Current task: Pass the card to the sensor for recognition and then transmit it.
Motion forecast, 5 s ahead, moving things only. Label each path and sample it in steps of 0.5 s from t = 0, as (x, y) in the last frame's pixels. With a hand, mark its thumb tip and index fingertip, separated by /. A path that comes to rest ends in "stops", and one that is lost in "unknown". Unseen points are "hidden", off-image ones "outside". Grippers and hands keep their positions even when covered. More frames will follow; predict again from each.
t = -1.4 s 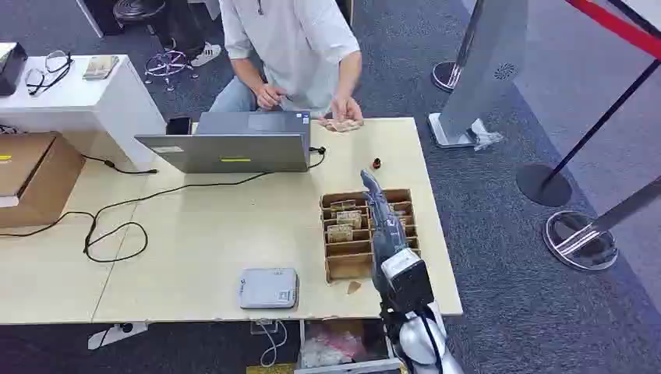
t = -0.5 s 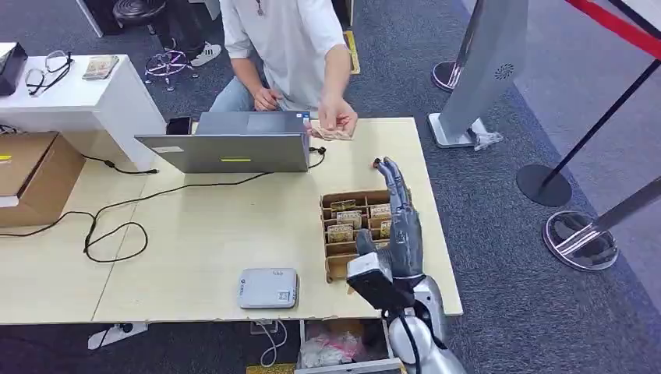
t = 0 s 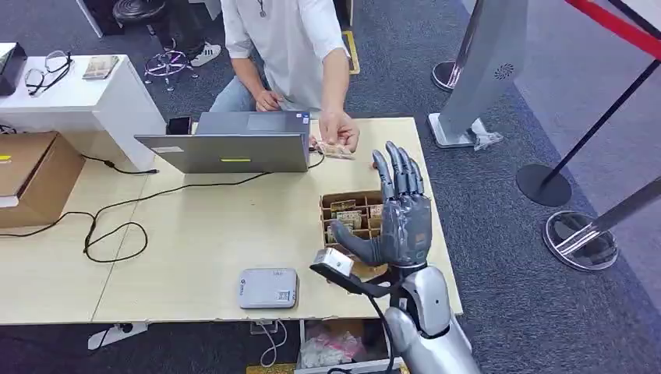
gold printed card: (336, 151) (337, 163) (338, 175) (336, 184) (329, 188) (323, 191) (303, 218) (293, 238) (288, 242) (280, 251) (275, 259)
smartphone: (178, 130) (178, 130) (178, 130) (178, 130) (178, 130) (178, 130) (179, 128) (177, 121) (199, 94) (216, 79) (209, 80)
robot hand: (335, 223)/(376, 152) (340, 211)/(367, 156) (346, 199)/(358, 160) (346, 192)/(349, 165) (340, 192)/(342, 171) (333, 192)/(335, 178) (316, 214)/(317, 202) (306, 234)/(310, 220) (299, 239)/(305, 226) (291, 247)/(297, 233) (287, 256)/(292, 241)
human hand on the left: (281, 101)/(277, 108) (281, 102)/(277, 109) (281, 102)/(277, 109) (268, 105)/(260, 112) (235, 113)/(218, 119) (202, 120)/(176, 125) (192, 127)/(162, 129) (195, 120)/(163, 118) (212, 87)/(187, 95) (226, 68)/(203, 80) (213, 68)/(197, 81)
human hand on the right: (332, 144)/(314, 144) (332, 157)/(314, 155) (332, 170)/(314, 167) (334, 172)/(318, 170) (336, 159)/(329, 160) (339, 145)/(340, 151) (338, 141)/(343, 149) stops

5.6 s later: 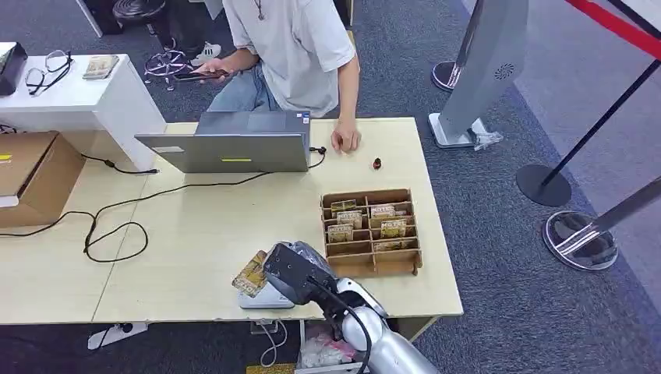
gold printed card: (254, 274) (244, 281) (231, 284) (237, 288) (248, 290) (253, 289) (260, 283) (268, 279) (273, 278) (275, 279) (272, 269)
smartphone: (200, 75) (202, 76) (203, 72) (205, 75) (205, 74) (205, 74) (203, 74) (201, 81) (193, 97) (182, 116) (178, 122)
robot hand: (265, 271)/(275, 255) (257, 277)/(265, 261) (244, 278)/(254, 263) (247, 283)/(256, 268) (257, 287)/(264, 270) (262, 287)/(267, 269) (270, 283)/(275, 263) (278, 279)/(283, 258) (284, 278)/(289, 255) (285, 279)/(289, 255) (283, 269)/(287, 247)
human hand on the left: (195, 71)/(200, 81) (193, 72)/(201, 82) (194, 70)/(205, 79) (193, 71)/(205, 81) (193, 70)/(205, 79) (192, 72)/(205, 80) (194, 72)/(205, 81) (196, 73)/(199, 85) (199, 87)/(183, 93) (198, 104)/(162, 101) (188, 100)/(160, 105)

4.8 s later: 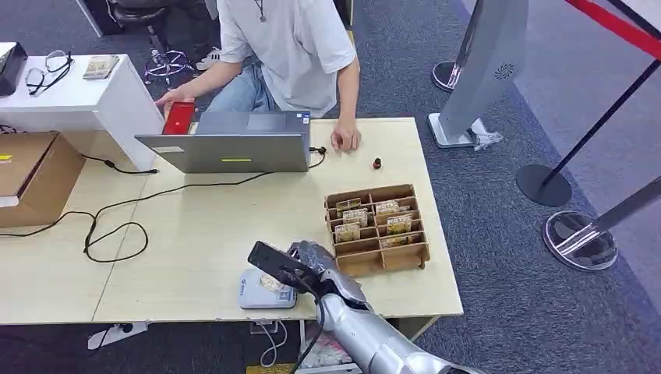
gold printed card: (275, 279) (267, 255) (259, 231) (324, 136) (342, 95) (320, 74) (332, 99) (349, 130) stops
robot hand: (285, 279)/(289, 255) (279, 254)/(284, 235) (273, 228)/(279, 214) (334, 137)/(339, 123) (348, 102)/(352, 86) (325, 137)/(326, 86) (326, 170)/(336, 107) (363, 204)/(377, 148) (398, 251)/(410, 189) (406, 255)/(404, 193) (405, 250)/(396, 190)
human hand on the left: (192, 101)/(157, 104) (181, 97)/(164, 105) (170, 93)/(170, 105) (199, 78)/(197, 89) (216, 74)/(211, 84) (214, 74)/(208, 83) (203, 75)/(196, 83) (184, 90)/(177, 100) (178, 101)/(171, 112) stops
human hand on the right: (335, 142)/(341, 150) (336, 134)/(340, 144) (337, 127)/(339, 137) (332, 114)/(330, 132) (328, 100)/(321, 106) (316, 73)/(301, 81) (330, 98)/(321, 110) (343, 129)/(345, 138) stops

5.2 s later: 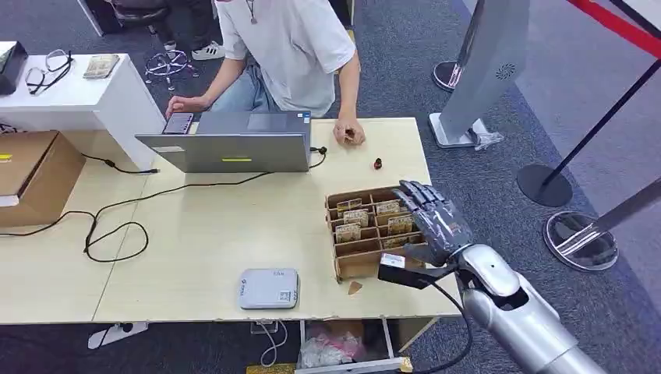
gold printed card: (349, 133) (349, 133) (349, 133) (349, 133) (349, 132) (349, 131) (350, 131) (354, 126) (358, 122) (353, 129) hidden
gold hotel card: (400, 224) (400, 224) (400, 224) (400, 224) (400, 224) (400, 224) (403, 223) (402, 200) (400, 146) (374, 116) hidden
robot hand: (404, 248)/(393, 189) (407, 247)/(395, 192) (404, 240)/(393, 199) (402, 239)/(392, 205) (399, 239)/(391, 210) (397, 237)/(391, 215) (395, 227)/(392, 216) (393, 199)/(393, 190) (395, 147)/(396, 135) (351, 109)/(353, 97) (314, 111)/(314, 74)
human hand on the left: (174, 100)/(166, 114) (191, 108)/(164, 114) (183, 107)/(163, 115) (187, 114)/(164, 121) (192, 121)/(164, 126) (195, 127)/(163, 131) (192, 130)/(160, 132) (191, 131)/(157, 132) (192, 126)/(160, 128) (205, 104)/(181, 107) (219, 95)/(200, 97)
human hand on the right: (342, 133)/(347, 143) (342, 133)/(347, 143) (342, 133)/(347, 143) (341, 133)/(346, 142) (341, 133)/(346, 142) (341, 132)/(345, 142) (341, 132)/(346, 141) (342, 124)/(347, 137) (333, 110)/(344, 128) (326, 104)/(332, 122) (308, 86)/(316, 100)

